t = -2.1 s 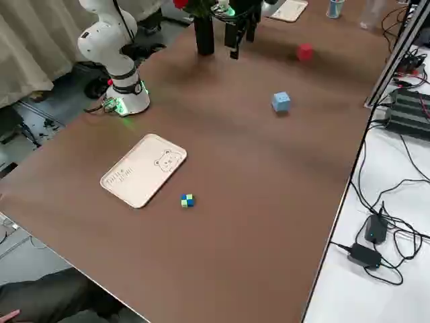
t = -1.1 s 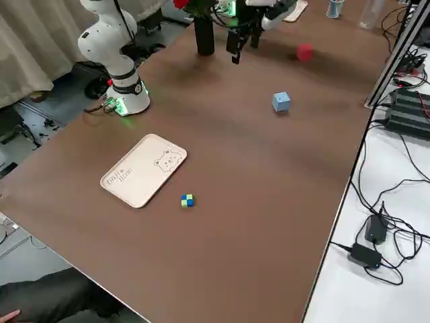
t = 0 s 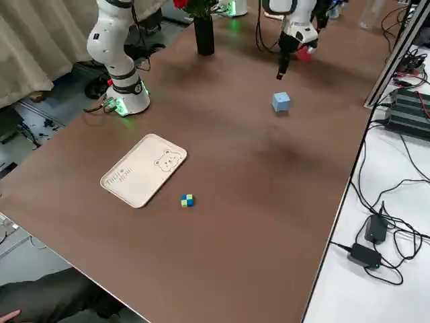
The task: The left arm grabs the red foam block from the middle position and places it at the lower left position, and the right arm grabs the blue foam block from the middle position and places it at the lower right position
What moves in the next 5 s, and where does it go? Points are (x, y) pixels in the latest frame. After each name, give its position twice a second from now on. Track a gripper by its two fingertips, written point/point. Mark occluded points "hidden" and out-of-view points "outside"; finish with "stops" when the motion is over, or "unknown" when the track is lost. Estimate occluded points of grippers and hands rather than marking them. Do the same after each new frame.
blue foam block: (281, 102) (281, 102) (281, 102) (281, 102) (281, 102) (281, 102) (280, 101) (281, 101) (283, 103) (286, 105) (268, 116)
robot's left gripper: (316, 32)/(309, 23) (311, 46)/(304, 38) (307, 54)/(301, 45) (307, 52)/(303, 46) (321, 17)/(319, 10) outside outside outside (298, 1)/outside outside outside
robot's right gripper: (279, 78)/(280, 66) (280, 91)/(278, 79) (286, 99)/(281, 86) (286, 102)/(281, 90) (284, 103)/(279, 91) (284, 104)/(279, 92) (283, 106)/(279, 96) (283, 106)/(280, 98) (286, 107)/(285, 100) (285, 110)/(287, 103) (274, 112)/(280, 104)

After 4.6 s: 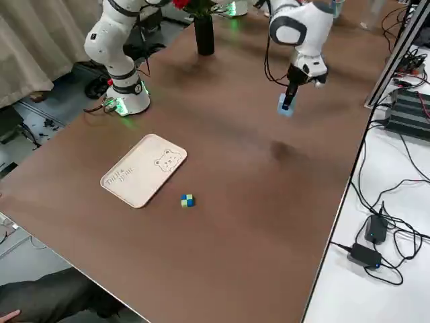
blue foam block: (286, 105) (263, 118) (231, 137) (192, 159) (153, 181) (138, 187) (140, 182) (142, 178) stops
robot's right gripper: (285, 108)/(288, 101) (268, 117)/(275, 109) (217, 149)/(223, 137) (166, 187)/(169, 172) (133, 203)/(137, 189) (130, 183)/(135, 170) (133, 183)/(139, 171) (132, 185)/(140, 166) (142, 186)/(149, 165) (188, 149)/(193, 126) (233, 92)/(242, 74)

